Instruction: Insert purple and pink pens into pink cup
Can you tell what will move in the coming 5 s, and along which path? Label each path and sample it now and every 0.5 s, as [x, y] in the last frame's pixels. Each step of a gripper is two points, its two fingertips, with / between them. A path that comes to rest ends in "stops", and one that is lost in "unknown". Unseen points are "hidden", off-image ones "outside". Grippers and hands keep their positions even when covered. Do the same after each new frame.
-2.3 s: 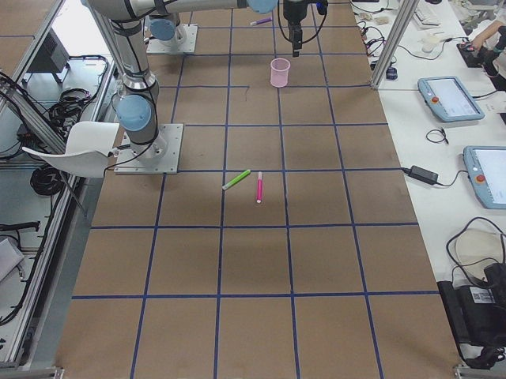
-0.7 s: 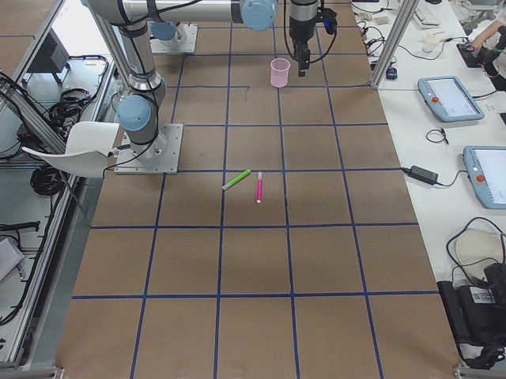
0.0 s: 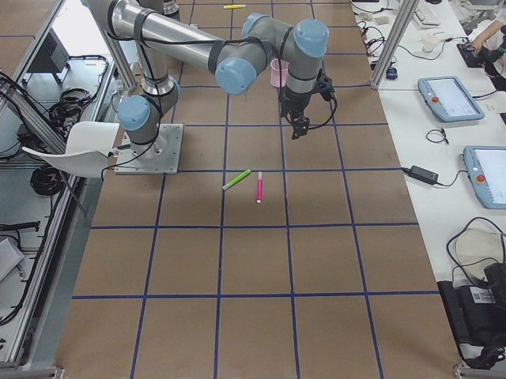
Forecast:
purple pen: hidden hidden hidden [261, 21] [261, 21] [261, 21] [261, 21] [261, 21] [261, 21] [263, 17] [266, 11]
robot's left gripper: outside outside outside/[274, 0] outside/[275, 6] [269, 4]/[275, 12] [269, 10]/[274, 17] [269, 14]/[273, 19] stops
robot's right gripper: [285, 115]/[295, 136] [257, 148]/[274, 167] [243, 160]/[266, 172] [251, 177]/[274, 183] [252, 188]/[274, 190] [252, 190]/[271, 190] [251, 191]/[270, 191] [254, 191]/[267, 191] [258, 191]/[263, 191] [265, 185]/[269, 186] [280, 151]/[284, 151]

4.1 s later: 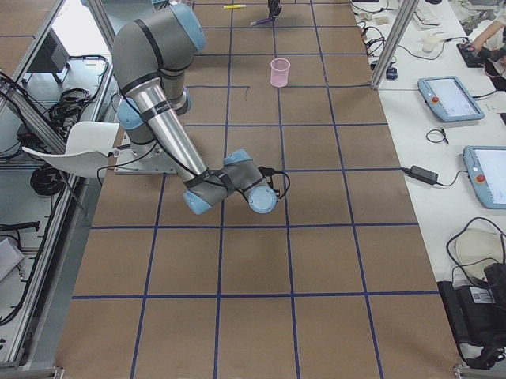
pink pen: hidden hidden hidden [290, 103] [289, 86] [288, 69] [286, 62] [283, 66] [279, 70] stops
purple pen: [261, 21] [264, 16] [267, 10] [270, 4] hidden hidden hidden hidden hidden hidden hidden
robot's left gripper: [269, 17]/[271, 20] [269, 18]/[271, 21] [272, 15]/[273, 16] [278, 0]/[279, 2] outside outside outside outside outside outside outside/[296, 0]
robot's right gripper: [259, 191]/[263, 191] [268, 179]/[272, 180] [282, 141]/[286, 141] [288, 105]/[292, 105] [289, 80]/[293, 79] [289, 65]/[292, 65] [282, 61]/[286, 60] [281, 64]/[284, 63] [278, 67]/[286, 64] [278, 59]/[296, 52] [283, 52]/[304, 48]

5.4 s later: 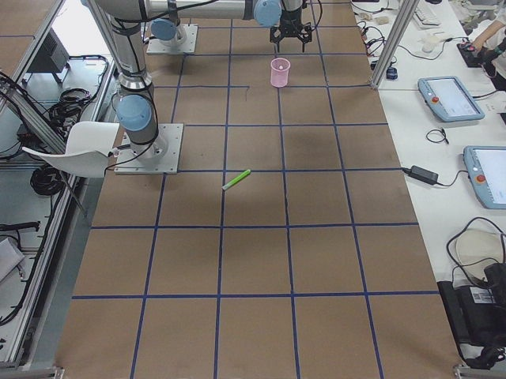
purple pen: hidden hidden [289, 45] [290, 50] [287, 55] [286, 58] [285, 60] [285, 63] [283, 65] stops
robot's left gripper: [304, 9]/[305, 10] [305, 24]/[306, 25] [302, 34]/[303, 36] [302, 41]/[303, 42] [299, 45]/[300, 47] [297, 48]/[298, 49] [295, 49]/[296, 51] [294, 49]/[296, 52] [293, 44]/[298, 51] [296, 30]/[301, 39] [290, 5]/[292, 15]
robot's right gripper: [279, 50]/[302, 51] [280, 39]/[296, 50] [283, 33]/[288, 49] [285, 36]/[282, 52] stops

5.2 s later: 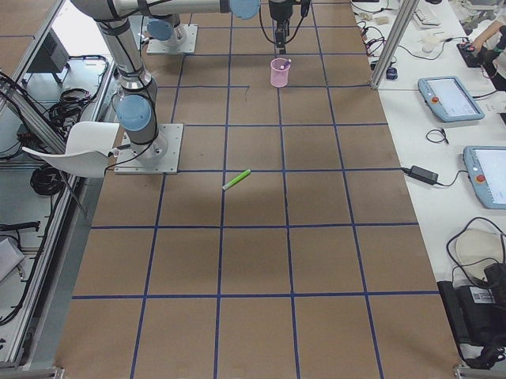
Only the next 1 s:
robot's left gripper: outside/[284, 5] outside outside

